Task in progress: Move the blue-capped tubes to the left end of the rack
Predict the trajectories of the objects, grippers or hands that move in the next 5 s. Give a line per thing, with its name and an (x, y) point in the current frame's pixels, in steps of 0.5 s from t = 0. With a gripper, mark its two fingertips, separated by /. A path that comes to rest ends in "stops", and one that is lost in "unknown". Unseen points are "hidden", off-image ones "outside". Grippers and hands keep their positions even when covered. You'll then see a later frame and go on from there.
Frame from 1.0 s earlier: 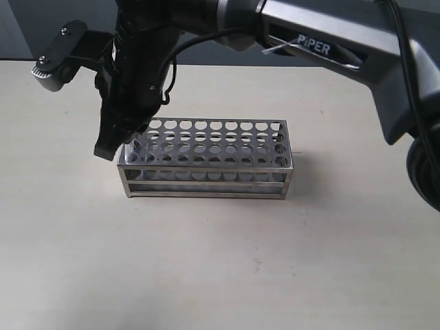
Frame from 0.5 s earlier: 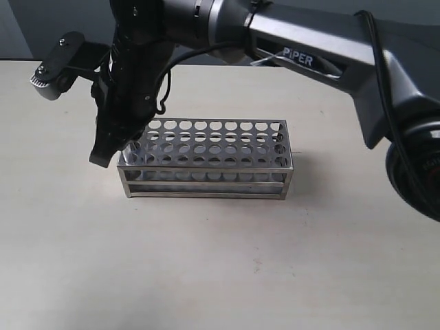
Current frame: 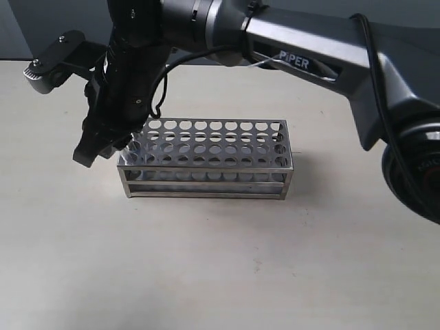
robot's right gripper: (94, 157)/(108, 140) (100, 149)/(107, 141) (101, 140)/(107, 132) (108, 150)/(116, 142) (101, 161)/(121, 141) (139, 70)/(152, 56) (252, 6)/(252, 6) outside outside outside outside

